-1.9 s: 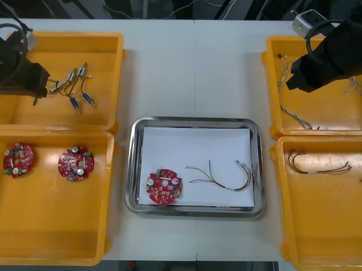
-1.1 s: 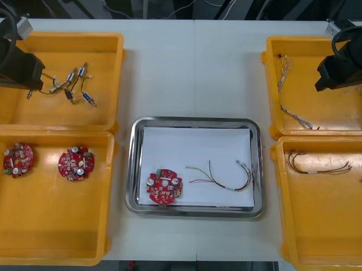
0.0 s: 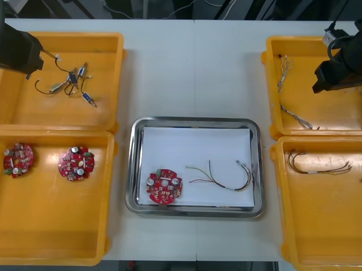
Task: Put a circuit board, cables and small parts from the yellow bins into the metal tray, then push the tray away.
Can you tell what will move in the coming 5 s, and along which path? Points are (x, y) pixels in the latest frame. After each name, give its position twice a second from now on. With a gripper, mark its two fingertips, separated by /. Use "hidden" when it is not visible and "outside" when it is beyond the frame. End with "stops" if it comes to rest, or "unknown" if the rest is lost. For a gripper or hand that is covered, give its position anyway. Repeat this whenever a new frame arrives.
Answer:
gold solenoid with black wires: (33, 64) (32, 69) (31, 77) (31, 89) (37, 94) (41, 96) (45, 97) (47, 99) (49, 102) (51, 106) (50, 107)
blue solenoid with black wires: (70, 76) (69, 80) (64, 87) (64, 95) (69, 101) (71, 102) stops
robot's left gripper: (39, 67)/(33, 66) (39, 70)/(33, 69) (37, 81)/(31, 80) (37, 95)/(31, 95) (42, 99)/(37, 99) (44, 101)/(39, 101) (50, 102)/(45, 102) (51, 99)/(46, 100) (53, 107)/(48, 107) (55, 110)/(50, 110) (54, 112)/(49, 112)
robot's right gripper: (314, 92)/(332, 90) (294, 97)/(310, 92) (291, 103)/(307, 98) (289, 112)/(303, 107) (282, 117)/(296, 111) (286, 116)/(300, 110) (287, 117)/(301, 111) (287, 118)/(302, 111) (287, 117)/(302, 111) (288, 120)/(302, 115) (287, 117)/(301, 111)

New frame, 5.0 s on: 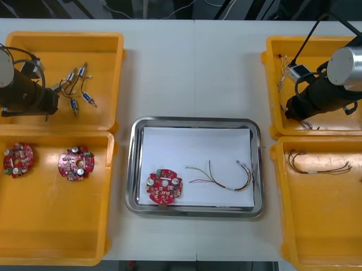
gold solenoid with black wires: (50, 107) (51, 108) (48, 108) (42, 106) (34, 103) (24, 89) (16, 68) (40, 65) (68, 63) (108, 67) (128, 73)
grey bundled cable: (298, 119) (298, 119) (298, 119) (298, 119) (296, 119) (305, 114) (324, 108) (335, 94) (339, 80) (316, 73) (299, 88)
robot's left gripper: (54, 112)/(49, 112) (54, 113)/(50, 113) (54, 114)/(49, 115) (47, 110)/(42, 110) (40, 109)/(34, 109) (30, 95)/(24, 95) (23, 76)/(17, 75) (38, 66)/(32, 65) (71, 70)/(65, 69) (116, 75)/(110, 74) (141, 89)/(135, 88)
robot's right gripper: (287, 117)/(301, 111) (280, 117)/(294, 112) (279, 117)/(293, 111) (279, 114)/(293, 108) (286, 111)/(287, 111) (297, 109)/(297, 109) (316, 103)/(316, 103) (333, 99)/(333, 98) (335, 69)/(335, 69) (306, 70)/(306, 70) (294, 85)/(294, 85)

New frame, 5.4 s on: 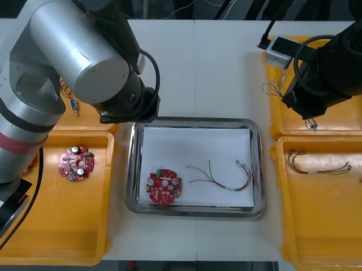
gold solenoid with black wires: hidden (156, 135) (160, 142) stops
grey bundled cable: (291, 103) (294, 120) (288, 128) (287, 130) (285, 133) (281, 139) (253, 154) (227, 149) (224, 147) (221, 144) (221, 140)
robot's left gripper: (143, 119)/(137, 118) (152, 143)/(147, 142) (160, 148)/(155, 148) (161, 148)/(155, 147) (169, 150)/(152, 149) (160, 148)/(142, 147) (141, 113)/(120, 114) (97, 85)/(77, 89) (71, 77)/(49, 77) (66, 75)/(47, 77) (71, 78)/(52, 80)
robot's right gripper: (285, 102)/(285, 102) (289, 119)/(290, 118) (283, 127)/(283, 127) (280, 132)/(280, 132) (280, 133)/(280, 133) (276, 141)/(276, 140) (248, 154)/(248, 154) (222, 148)/(222, 148) (214, 148)/(214, 148) (215, 148)/(215, 147) (216, 144)/(216, 144)

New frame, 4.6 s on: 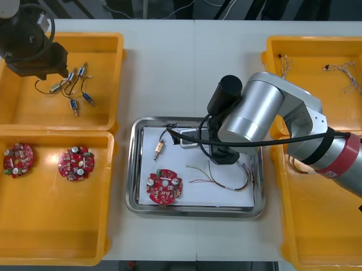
blue solenoid with black wires: (72, 102) (72, 102) (72, 102) (72, 102) (72, 102) (71, 100) (70, 99) (66, 91) (58, 89) (59, 84) (97, 91)
robot's left gripper: (67, 77)/(48, 79) (71, 77)/(53, 80) (78, 92)/(61, 94) (83, 101)/(66, 103) (86, 108)/(70, 110) (81, 107)/(76, 108) (81, 108)/(76, 109) (74, 98)/(68, 99) (65, 98)/(59, 98) (67, 93)/(60, 93) (96, 92)/(89, 92)
robot's right gripper: (214, 147)/(214, 147) (216, 144)/(216, 144) (217, 153)/(216, 135) (220, 157)/(217, 140) (229, 152)/(228, 133) (231, 122)/(234, 101) (263, 117)/(275, 98) (312, 119)/(330, 108) (349, 131)/outside outside outside

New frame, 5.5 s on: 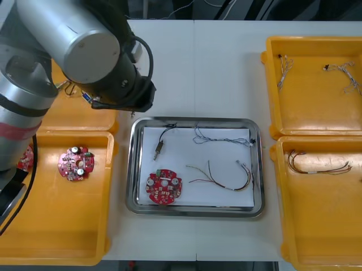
blue solenoid with black wires: (135, 98) hidden hidden hidden hidden hidden hidden (173, 149) stops
robot's left gripper: (139, 107)/(132, 107) (164, 132)/(158, 131) (176, 142)/(170, 141) (180, 146)/(174, 145) (179, 150)/(173, 149) (178, 155)/(172, 154) (185, 155)/(168, 152) (177, 141)/(159, 141) (145, 119)/(125, 122) (111, 101)/(91, 103) (67, 112)/(46, 114)
robot's right gripper: outside outside outside outside outside outside outside outside (349, 166)/outside (317, 178)/(335, 168) (271, 183)/(284, 166)

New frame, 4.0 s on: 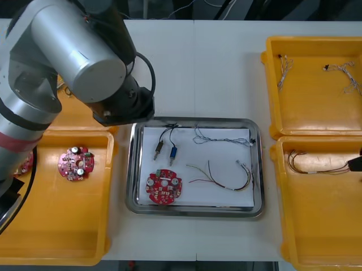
robot's left gripper: (145, 119)/(125, 122) (111, 101)/(91, 103) (67, 112)/(46, 114) (38, 127)/(16, 129) (30, 143)/(8, 145) (29, 146)/(7, 147) stops
robot's right gripper: (349, 166)/outside (317, 178)/(335, 168) (271, 183)/(284, 166) (241, 185)/(245, 165) (220, 195)/(219, 174) (205, 210)/(204, 189) (202, 217)/(200, 196) (199, 217)/(198, 196) (194, 220)/(193, 199) stops

